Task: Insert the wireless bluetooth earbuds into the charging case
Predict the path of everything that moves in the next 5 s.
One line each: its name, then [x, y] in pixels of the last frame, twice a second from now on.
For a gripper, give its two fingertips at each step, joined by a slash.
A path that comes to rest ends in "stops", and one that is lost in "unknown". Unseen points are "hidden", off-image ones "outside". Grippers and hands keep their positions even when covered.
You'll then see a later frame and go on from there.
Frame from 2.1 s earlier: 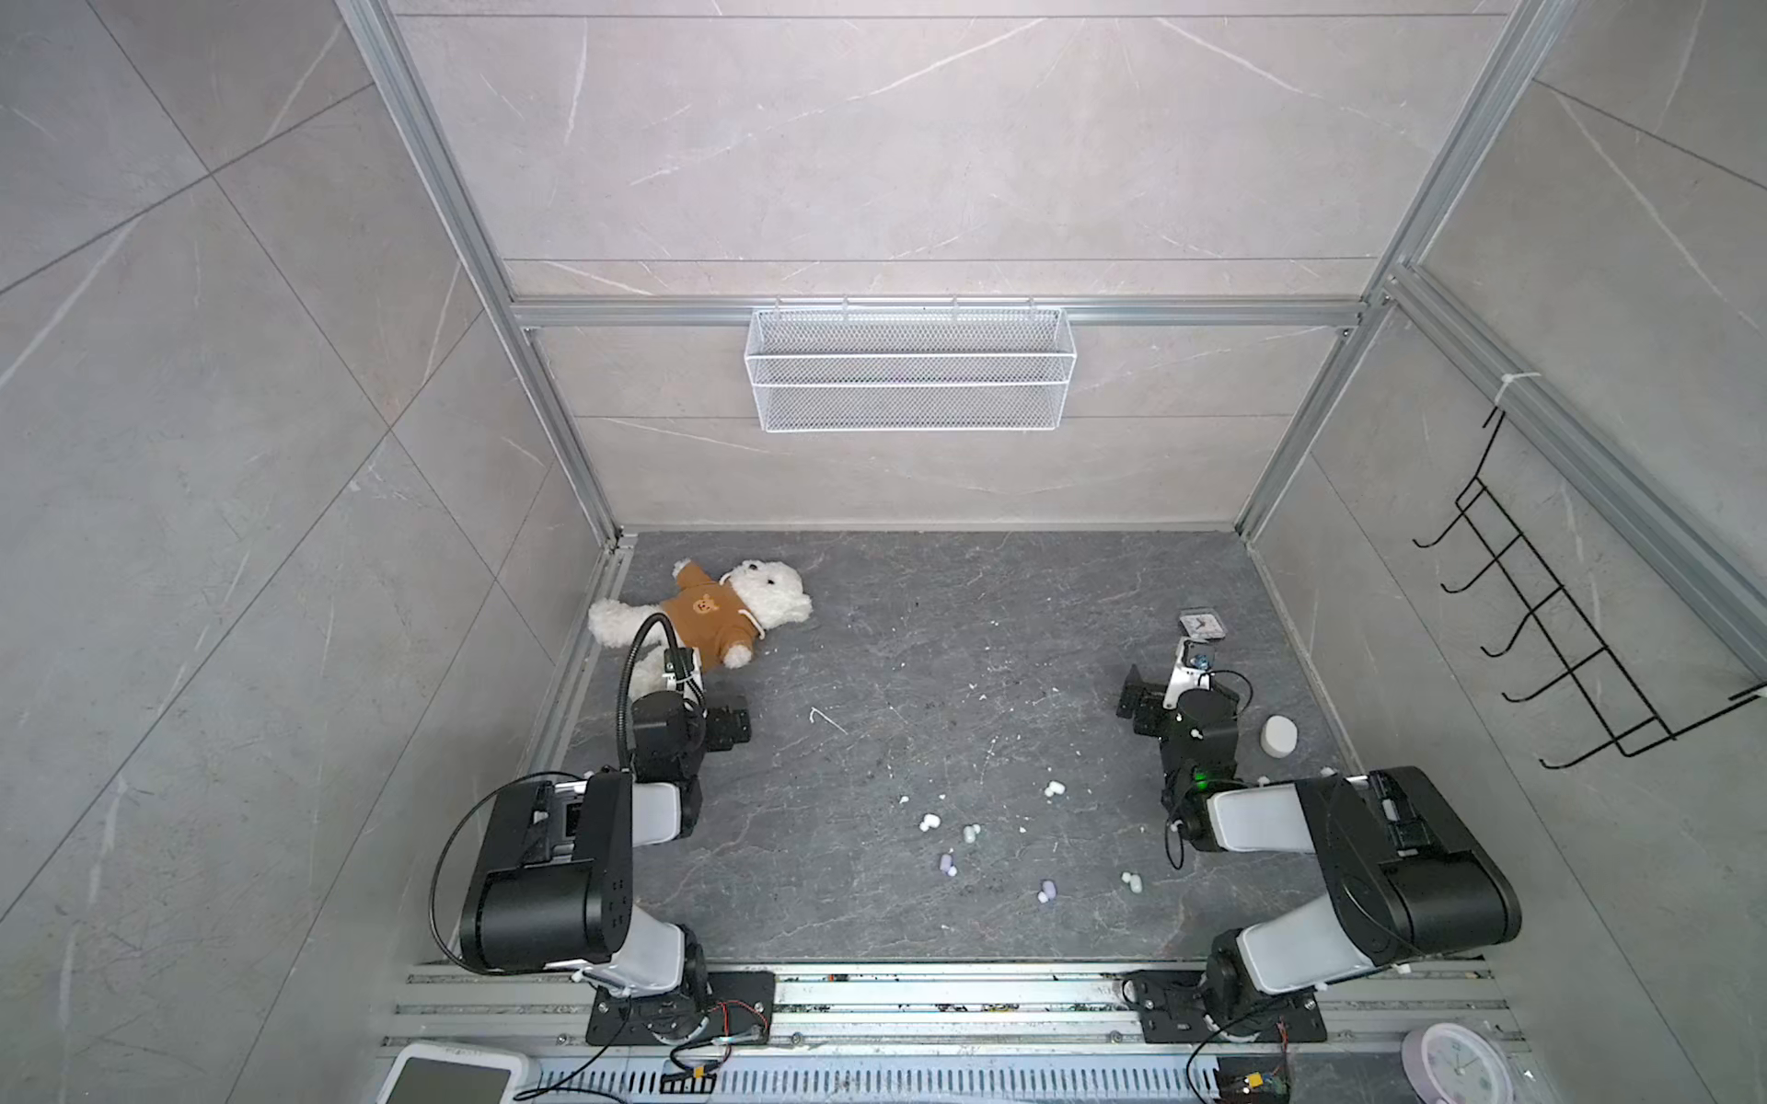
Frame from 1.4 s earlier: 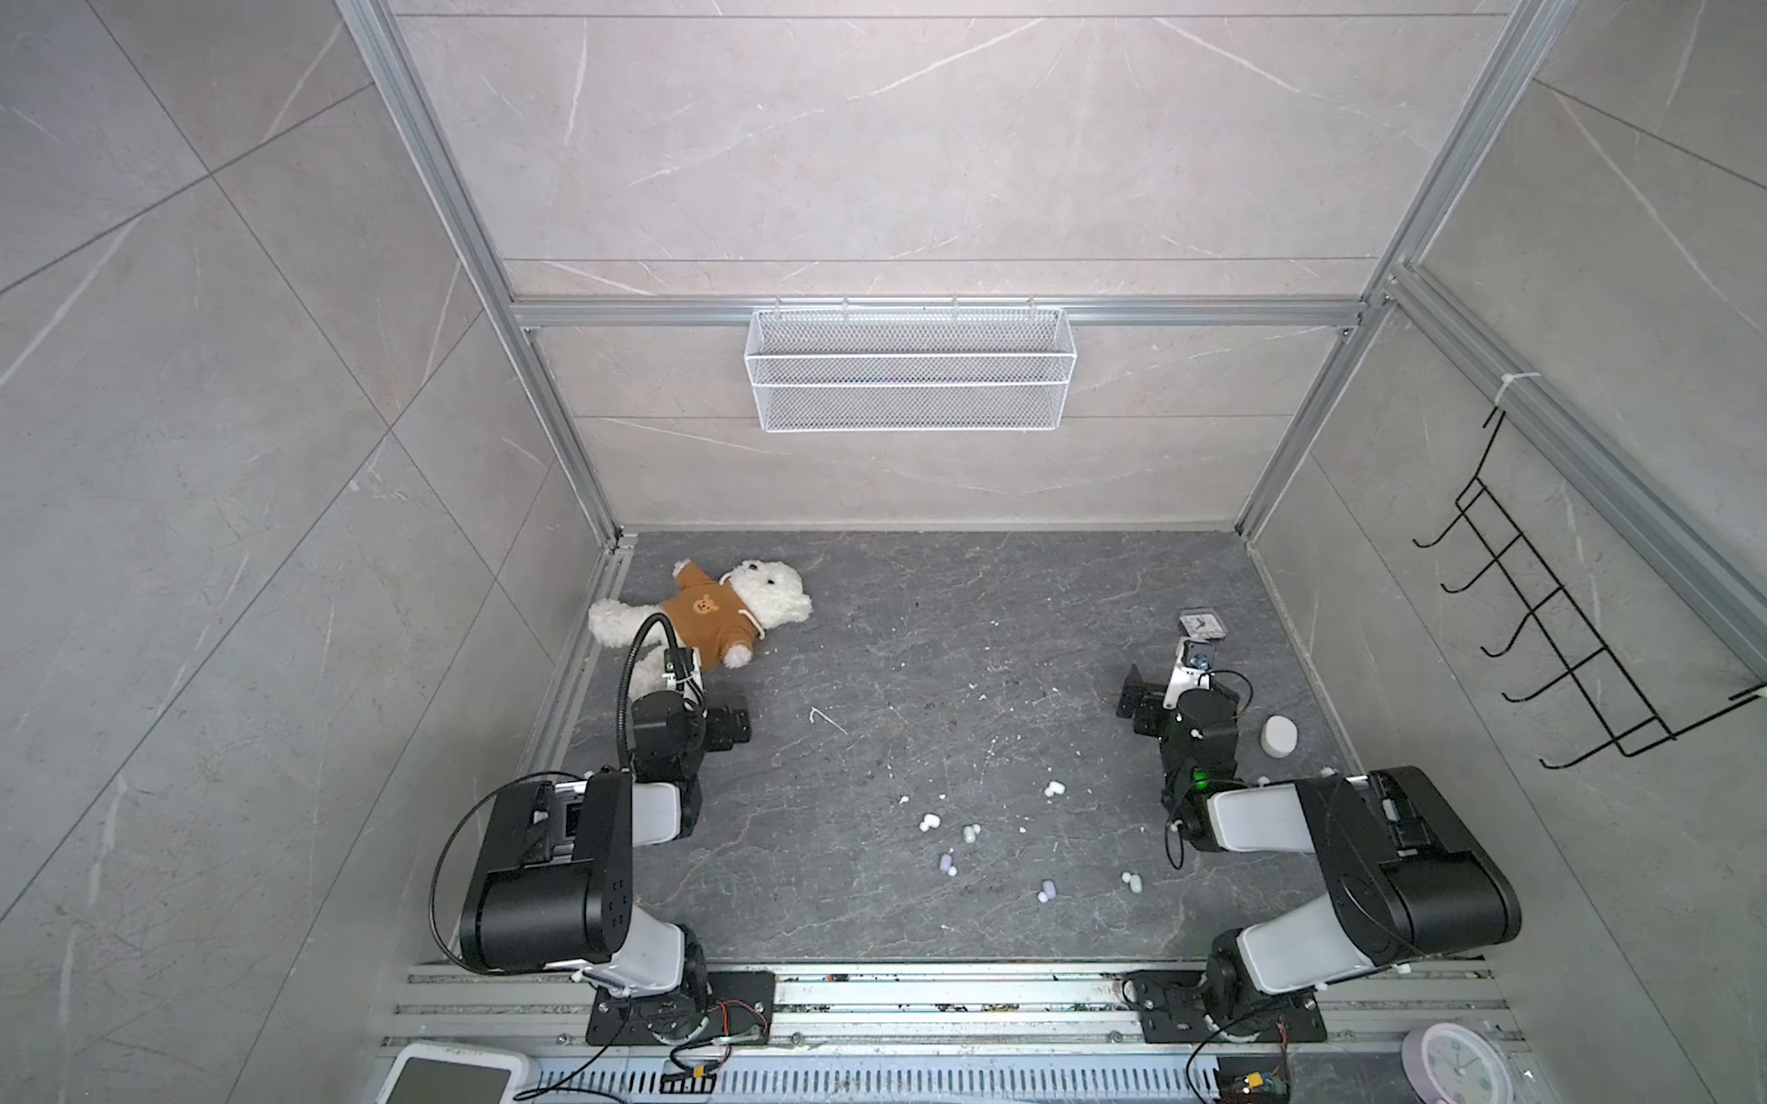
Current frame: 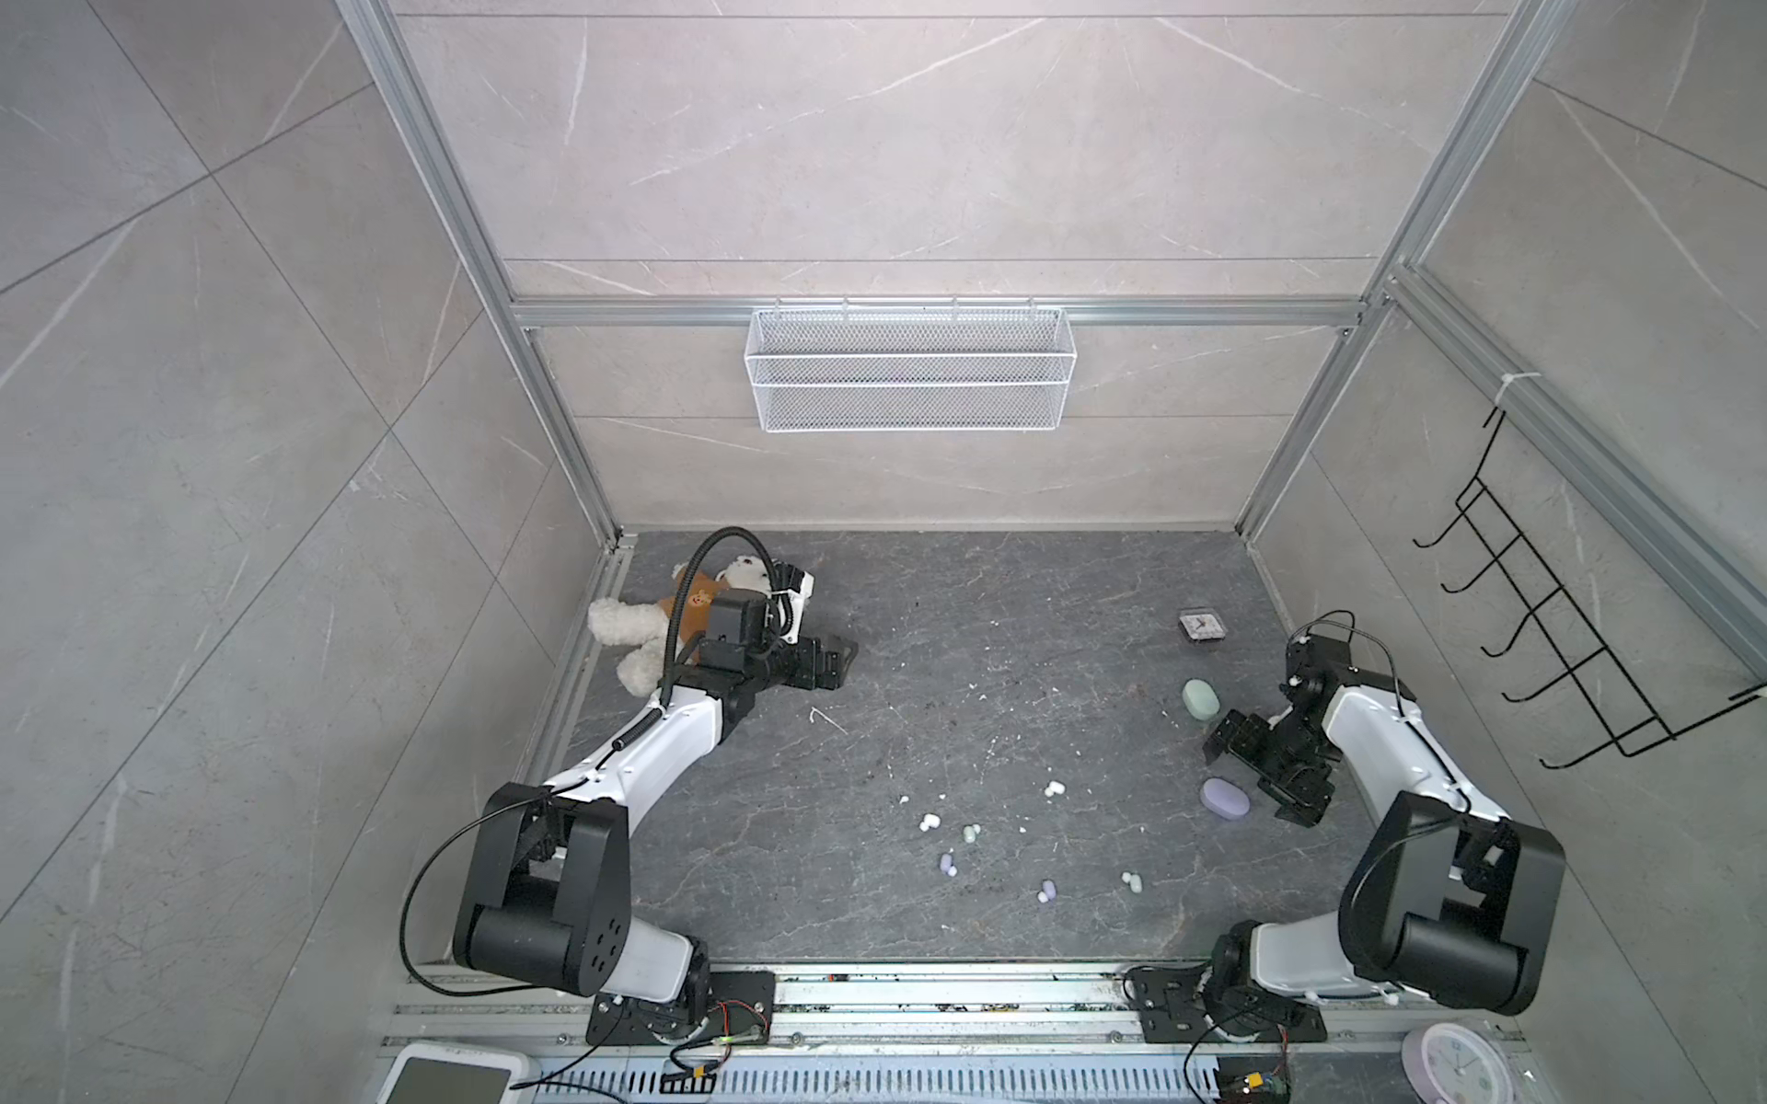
purple charging case: [1223, 798] [1222, 797] [1210, 789] [1198, 781] [1200, 782] [1201, 784] [1200, 782] [1198, 781] [1198, 784] [1181, 778] [1123, 760]
left gripper: [842, 682]/[853, 646] [847, 688]/[864, 649] [845, 690]/[861, 652] [842, 693]/[859, 654] [843, 694]/[860, 655] [845, 696]/[861, 657] [845, 696]/[861, 657] [845, 696]/[861, 657] [845, 698]/[861, 657] [859, 712]/[882, 673] [926, 767]/[953, 724]
right gripper: [1281, 814]/[1207, 751] [1257, 819]/[1192, 762] [1244, 809]/[1184, 760] [1231, 800]/[1176, 759] [1229, 805]/[1175, 763] [1226, 809]/[1173, 767] [1226, 806]/[1173, 765] [1226, 803]/[1173, 762] [1223, 803]/[1176, 762] [1207, 796]/[1159, 760] [1150, 773]/[1100, 747]

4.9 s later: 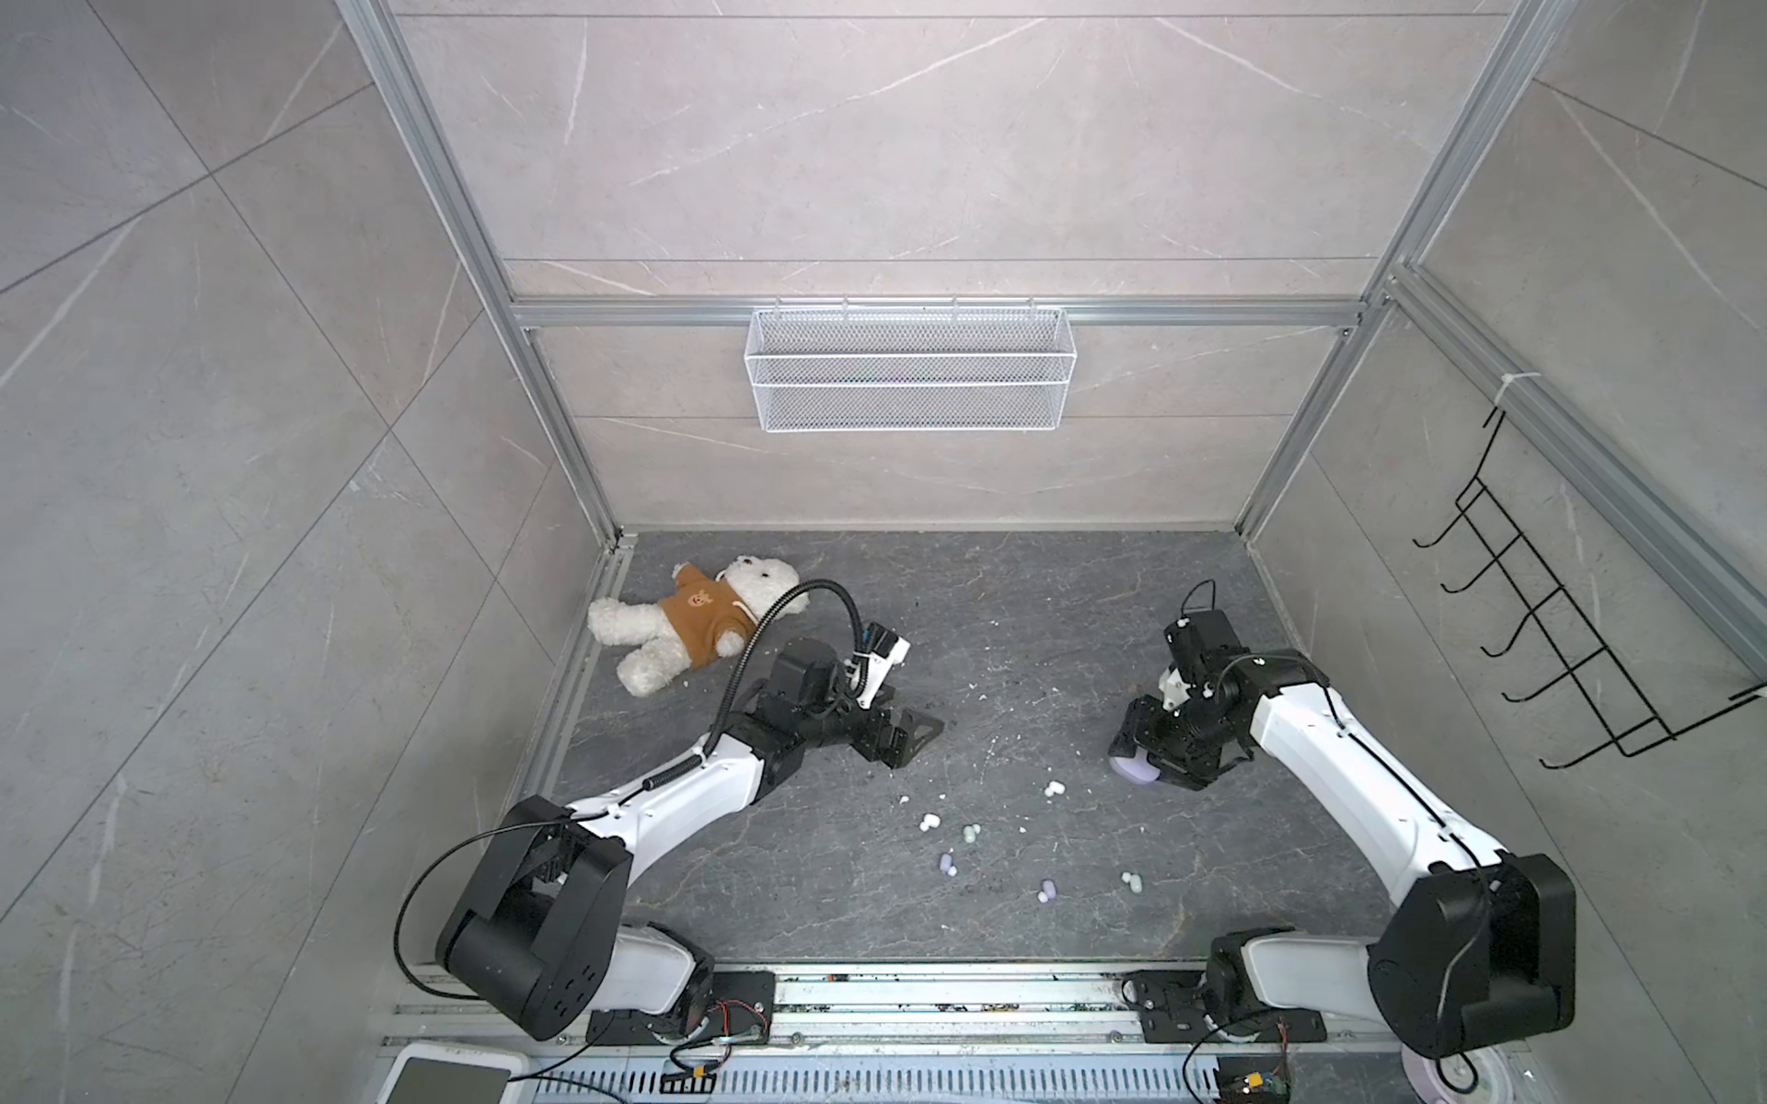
purple charging case: [1135, 765] [1074, 742] [1041, 752] [1033, 760] stops
left gripper: [903, 765]/[944, 726] [1019, 778]/[988, 718] [1036, 787]/[1018, 722] [1049, 799]/[1036, 741] stops
right gripper: [1162, 778]/[1113, 751] [1102, 753]/[1049, 731] [1072, 757]/[1016, 741] [1063, 762]/[1005, 746] stops

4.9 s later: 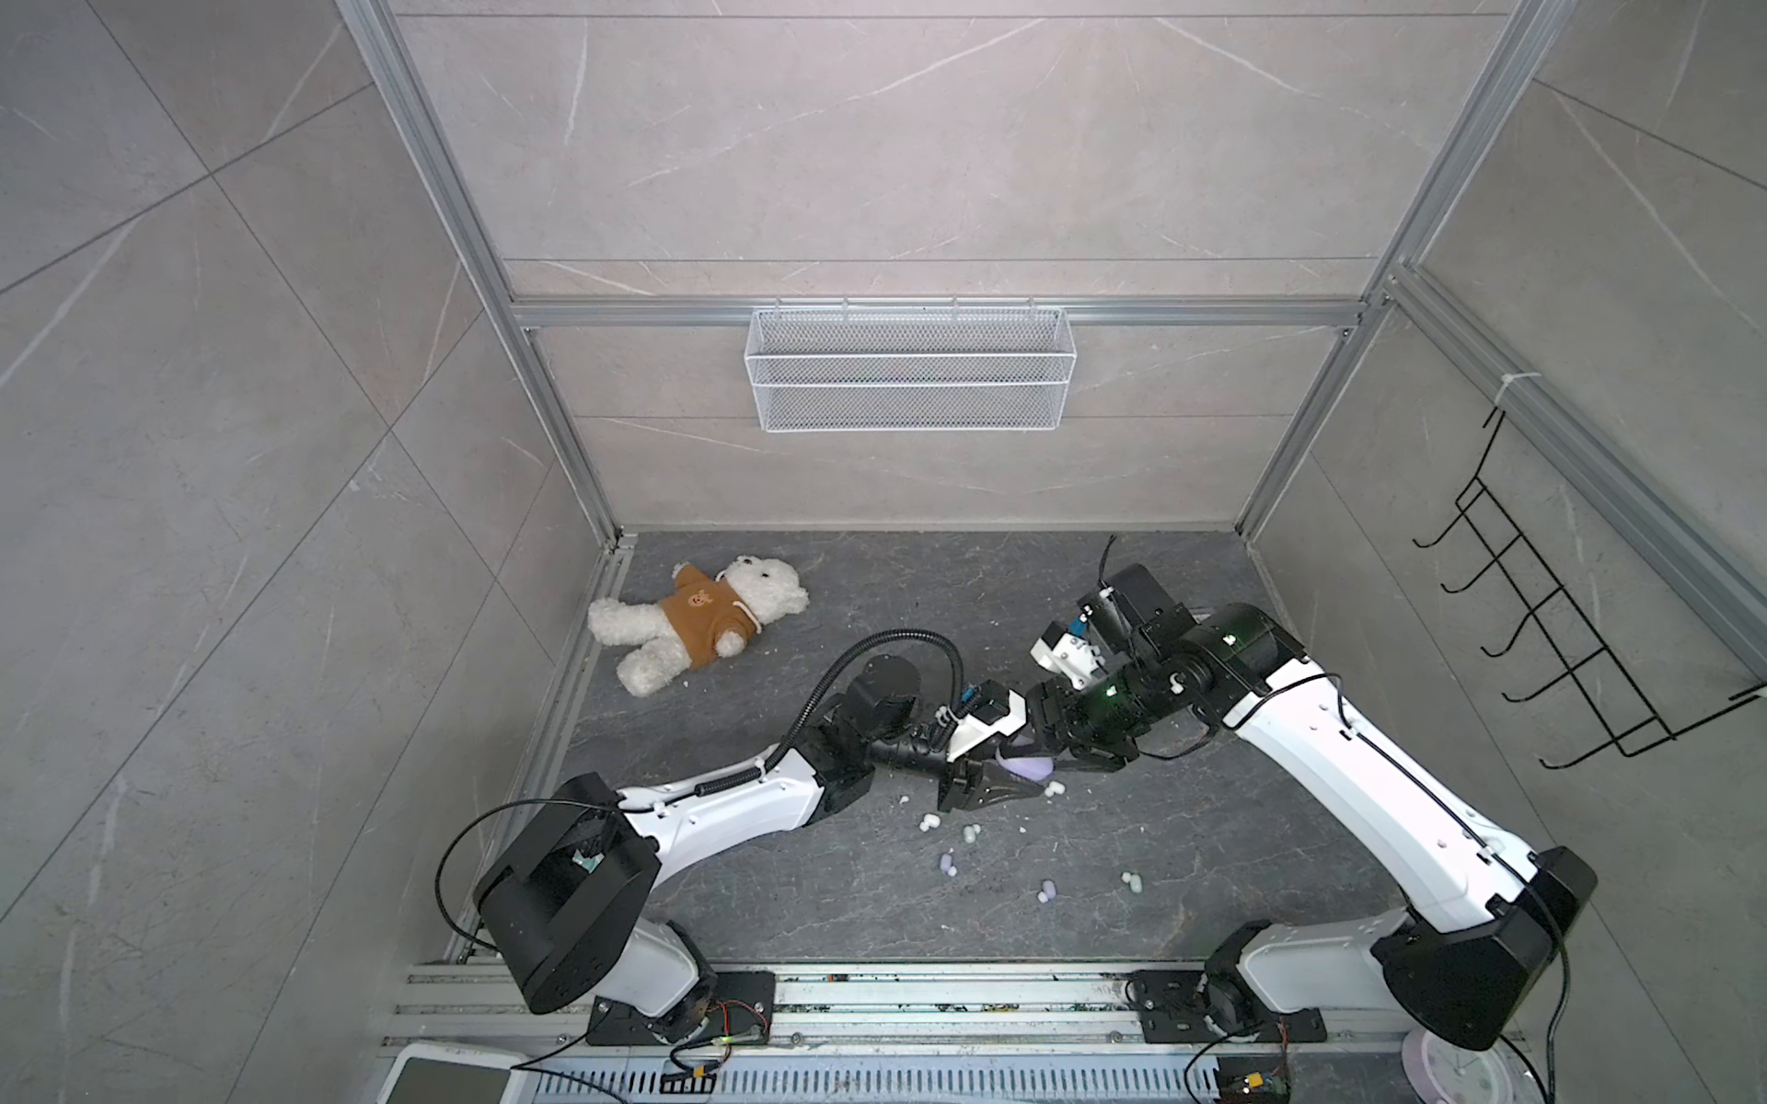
purple charging case: [1024, 765] [1024, 765] [1024, 765] [1023, 765] [1019, 767] [1017, 760] [1016, 759] [1014, 755] [1015, 747] [985, 736] [951, 745]
left gripper: [1046, 789]/[1035, 748] [1046, 789]/[1035, 748] [1046, 790]/[1035, 748] [1046, 794]/[1032, 750] [1044, 800]/[1024, 756] [1044, 798]/[1024, 756] [1041, 798]/[1024, 756] [1036, 793]/[1020, 756] [1035, 792]/[1019, 756] [1009, 781]/[992, 750] [978, 789]/[959, 761]
right gripper: [1057, 765]/[999, 751] [1057, 765]/[999, 751] [1057, 765]/[999, 751] [1064, 766]/[1007, 752] [1082, 770]/[1027, 756] [1068, 807]/[1020, 768] [1066, 816]/[1019, 772] [1077, 790]/[1034, 744] [1068, 771]/[1031, 726] [1090, 781]/[1052, 743] [1061, 846]/[1029, 827]

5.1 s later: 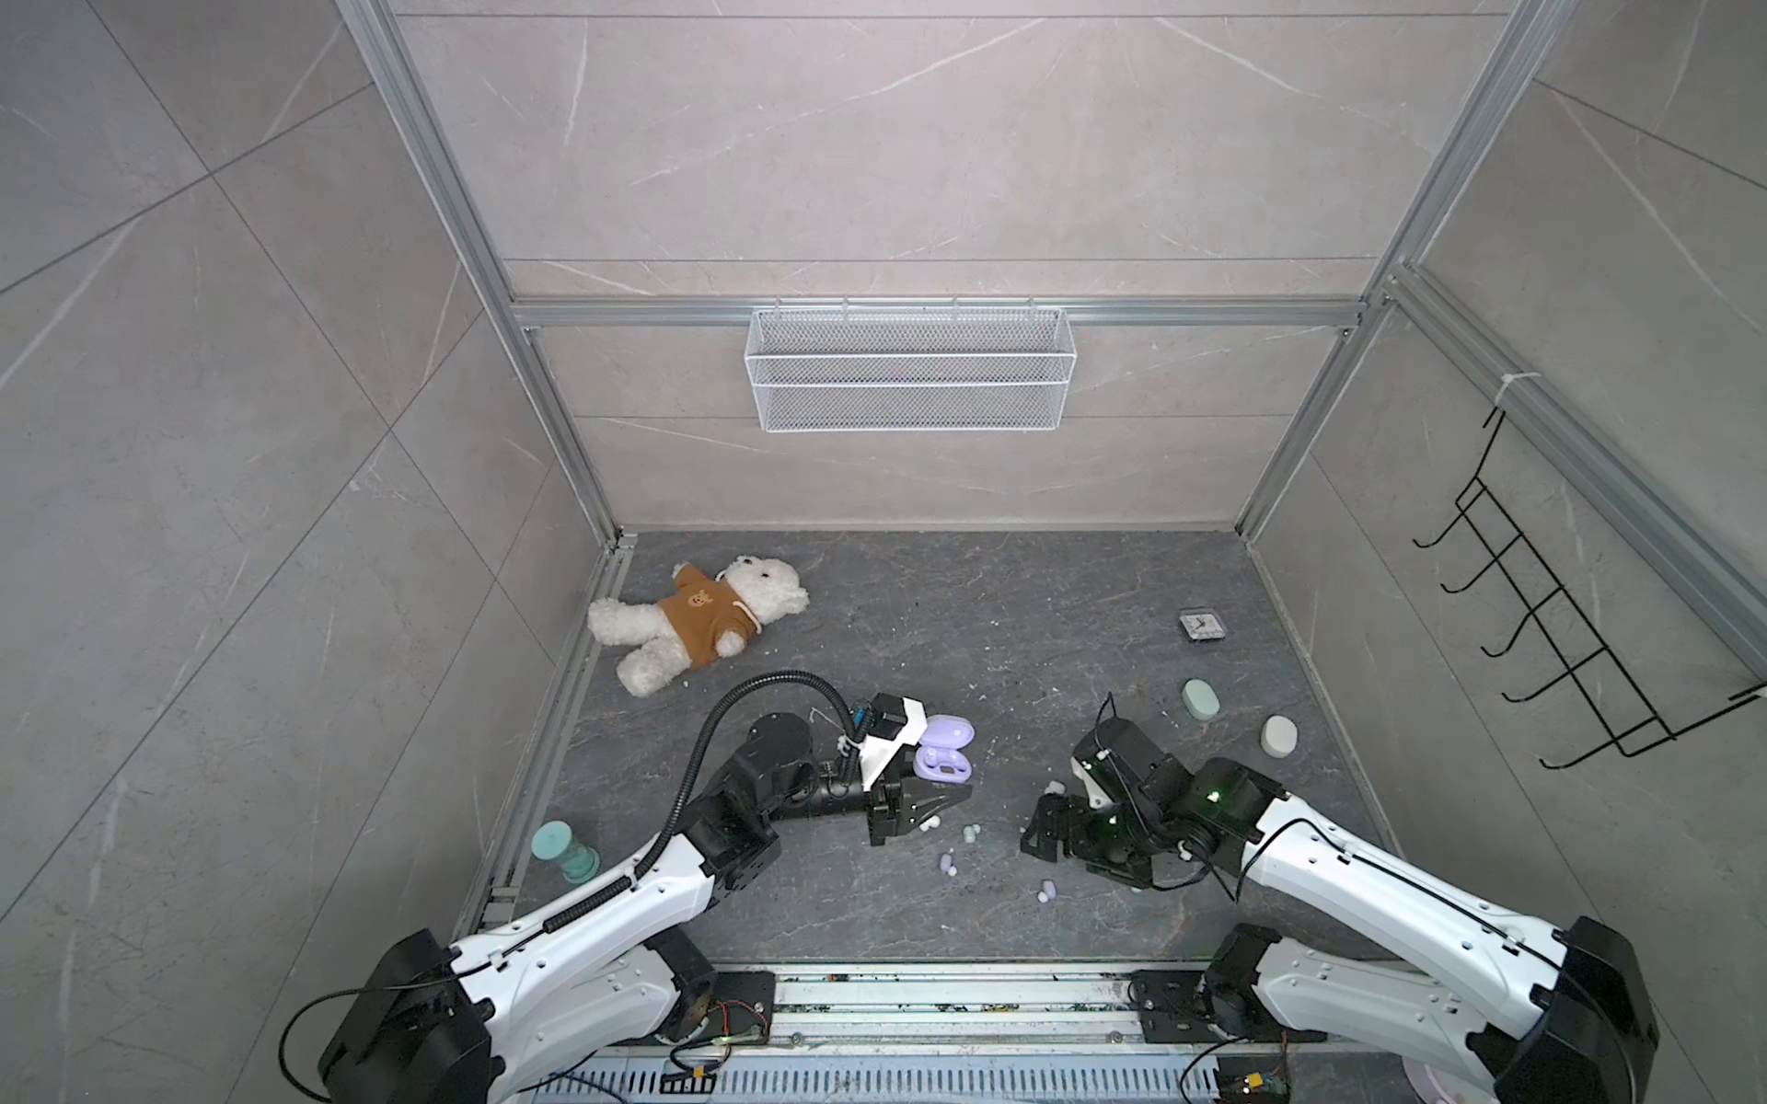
purple charging case: [944, 748] [935, 750] [931, 751] [926, 751] [925, 751] [922, 751] [917, 752] stops
right gripper: [1052, 861]/[1022, 847] [1043, 882]/[1005, 866] [1043, 888]/[998, 872] [1046, 891]/[990, 870] [1040, 887]/[982, 865] [1035, 883]/[987, 864] [1033, 880]/[996, 865] [1032, 880]/[1004, 869] stops

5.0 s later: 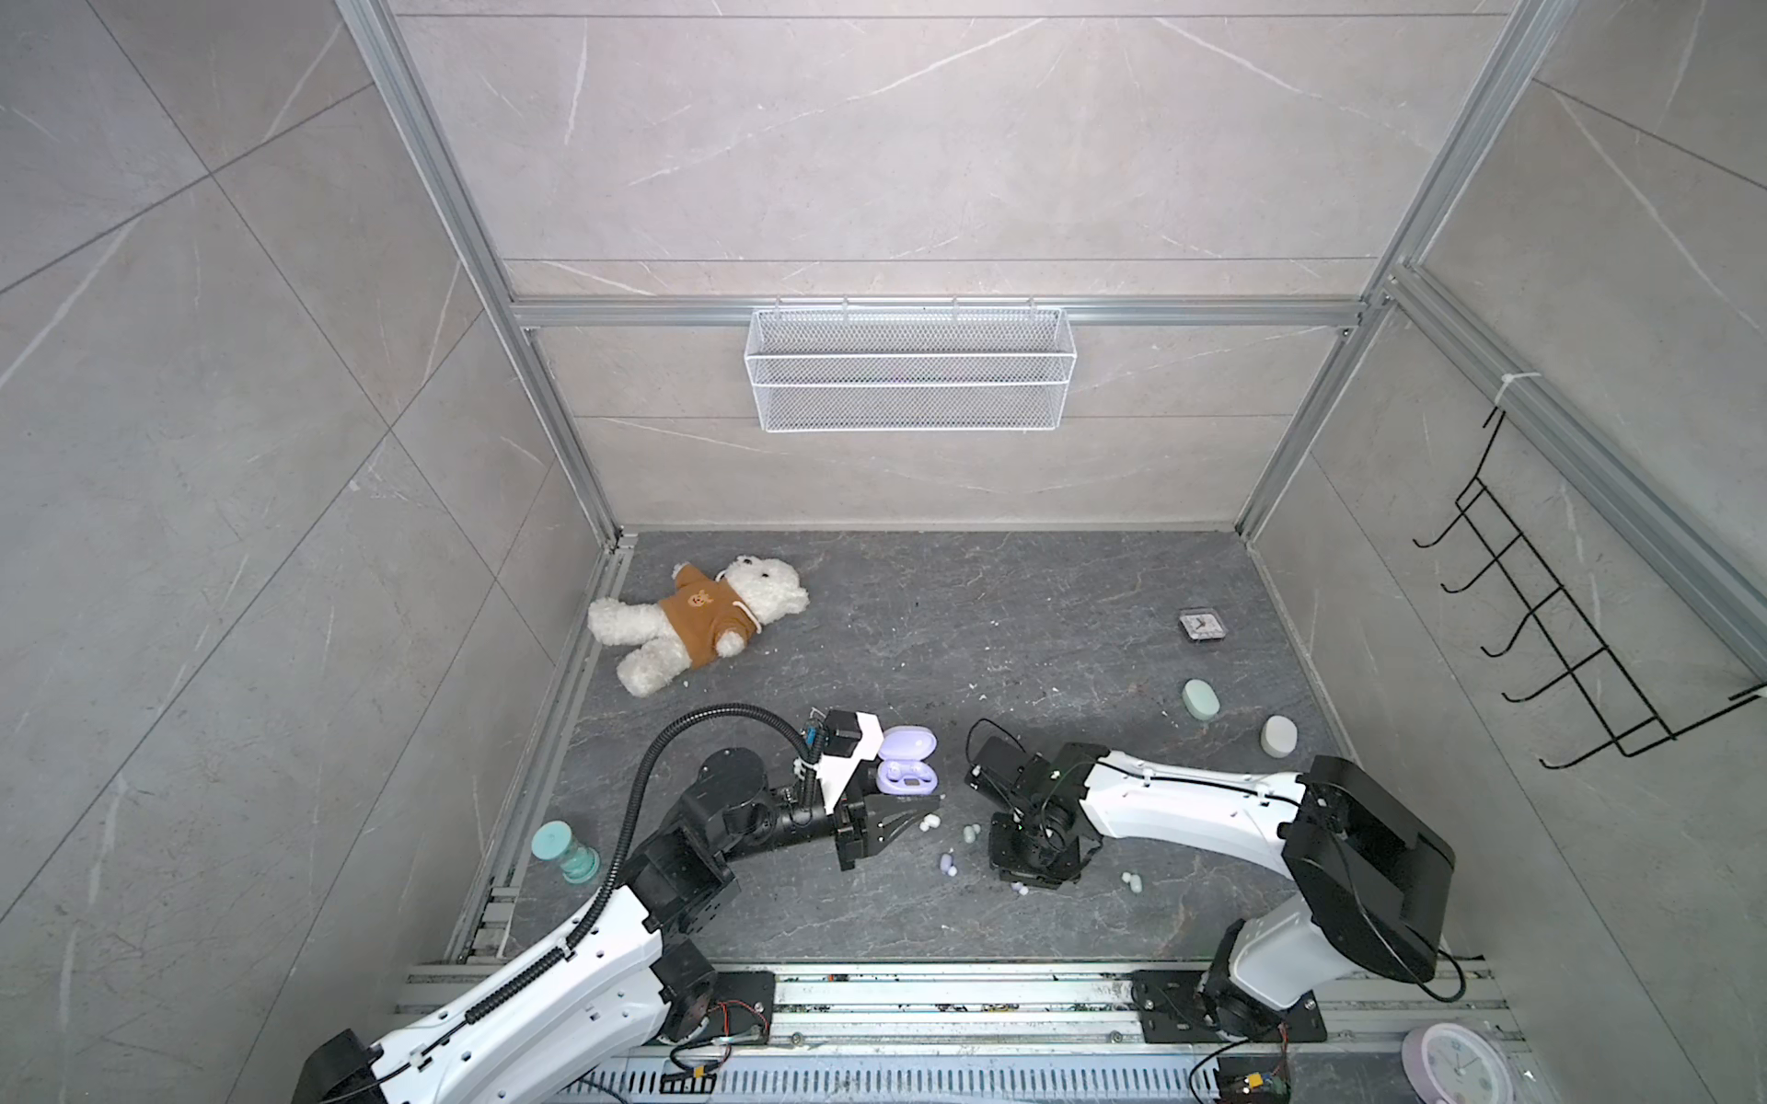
purple charging case: [906, 759] [906, 759] [908, 759] [941, 734] [991, 698] [1016, 682] [1016, 684] [1016, 684] [1015, 683] [1011, 679] [978, 697]
purple earbud: [1019, 883] [1019, 883] [1022, 883] [1049, 809] [1063, 715] [1041, 697] [1022, 693] [1022, 697] [1024, 701] [1022, 701] [990, 716]
left gripper: [939, 800]/[919, 773] [939, 800]/[920, 773] [941, 800]/[922, 773] [972, 776]/[953, 748] [1019, 740]/[999, 712] [1044, 727]/[1024, 699] [1044, 731]/[1024, 701] [1044, 731]/[1024, 701] [1043, 729]/[1023, 700] [1041, 723]/[1019, 696] [1003, 744]/[986, 715]
right gripper: [1024, 883]/[1005, 878] [1025, 883]/[1011, 880] [1027, 880]/[1013, 878] [1052, 809]/[1041, 800] [1066, 715]/[1055, 701] [1044, 698]/[1037, 684] [1024, 696]/[1019, 684] [1024, 696]/[1019, 684] [1022, 696]/[1016, 683] [1013, 690]/[1008, 679] [1009, 721]/[1002, 709]

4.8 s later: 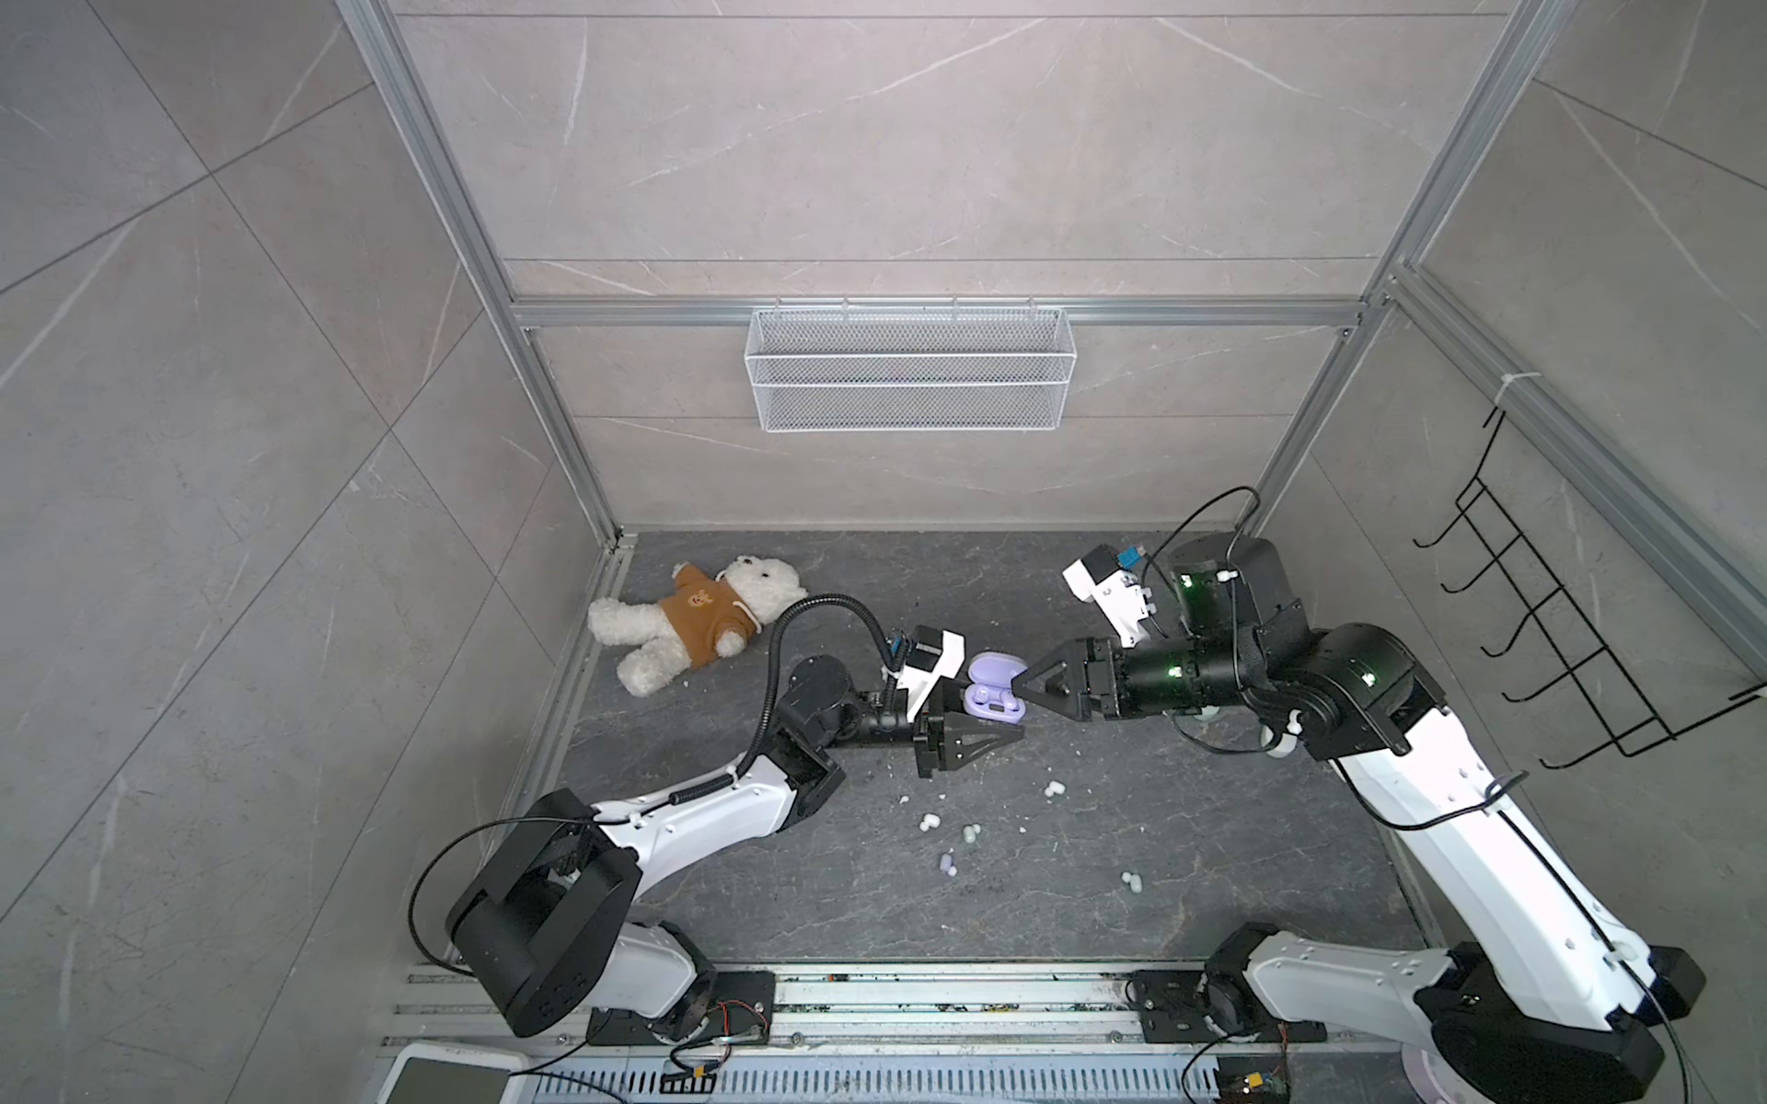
purple charging case: [997, 687] [941, 716] [889, 748] [872, 768] [870, 770] [870, 768] [870, 767] [873, 764] [894, 746] [936, 711] [978, 673]
purple earbud: [1008, 707] [954, 735] [903, 765] [888, 784] [886, 787] [886, 784] [886, 784] [889, 780] [907, 763] [948, 727] [989, 691]
purple earbud: [947, 864] [947, 864] [947, 864] [947, 864] [947, 864] [947, 864] [947, 865] [952, 858] [980, 818] [1023, 753] [1028, 694]
left gripper: [1024, 731]/[1005, 704] [961, 770]/[948, 739] [903, 809]/[896, 776] [883, 829]/[880, 795] [881, 831]/[878, 798] [883, 828]/[878, 795] [883, 828]/[878, 795] [887, 824]/[882, 791] [913, 800]/[903, 770] [966, 754]/[947, 726] [1007, 714]/[987, 687]
right gripper: [1016, 693]/[1011, 682] [995, 777]/[983, 764] [965, 856]/[947, 844] [958, 869]/[922, 853] [958, 867]/[922, 855] [956, 867]/[927, 858] [954, 867]/[934, 860] [958, 858]/[944, 852] [985, 818]/[972, 809] [1026, 752]/[1015, 740] [1029, 692]/[1020, 678]

